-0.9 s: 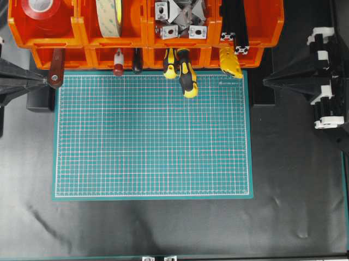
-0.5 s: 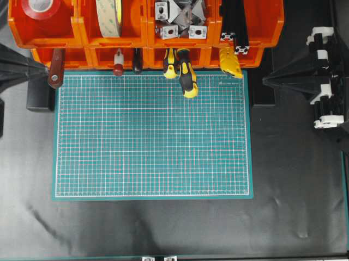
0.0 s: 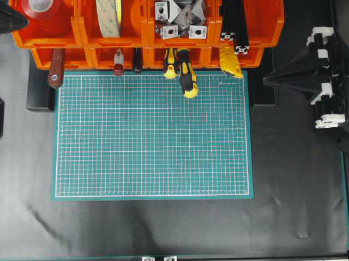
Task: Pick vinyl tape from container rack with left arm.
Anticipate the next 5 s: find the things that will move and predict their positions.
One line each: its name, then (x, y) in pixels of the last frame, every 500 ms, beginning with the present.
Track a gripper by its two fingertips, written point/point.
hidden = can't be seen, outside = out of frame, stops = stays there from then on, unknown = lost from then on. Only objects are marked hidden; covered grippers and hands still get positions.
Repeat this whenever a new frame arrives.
red vinyl tape roll: (41, 4) (41, 4) (41, 4) (41, 4) (41, 4) (41, 4) (54, 40) (77, 91) (122, 147) (131, 143) (139, 144)
robot's left gripper: (29, 19)/(29, 23) (31, 6)/(31, 11) (51, 2)/(49, 36) outside/(47, 40) (51, 1)/(50, 40) (51, 11)/(50, 29) outside/(50, 12) (86, 114)/(80, 131) (120, 154)/(116, 166) (136, 151)/(133, 161) (145, 134)/(136, 170)
robot's right gripper: (268, 82)/(267, 75) (269, 81)/(269, 74) (270, 81)/(270, 73) (270, 80)/(270, 73) (270, 80)/(270, 73) (271, 80)/(270, 73) (271, 80)/(271, 73) (279, 76)/(278, 69) (279, 76)/(278, 69) (279, 81)/(278, 74) (274, 87)/(273, 80)

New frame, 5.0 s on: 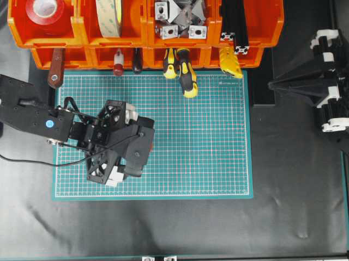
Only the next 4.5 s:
robot's left gripper: (145, 134)/(136, 171) (130, 142)/(121, 184) (50, 117)/(34, 161) outside (3, 87)/outside (0, 86)/outside (6, 88)/outside (7, 88)/outside (12, 86)/outside (13, 86)/outside
robot's right gripper: (274, 88)/(273, 81) (275, 88)/(274, 80) (275, 88)/(274, 80) (279, 86)/(278, 79) (285, 82)/(284, 75) (292, 78)/(291, 71) (292, 90)/(291, 82) (291, 91)/(290, 84) (291, 92)/(289, 85) (289, 95)/(288, 87)

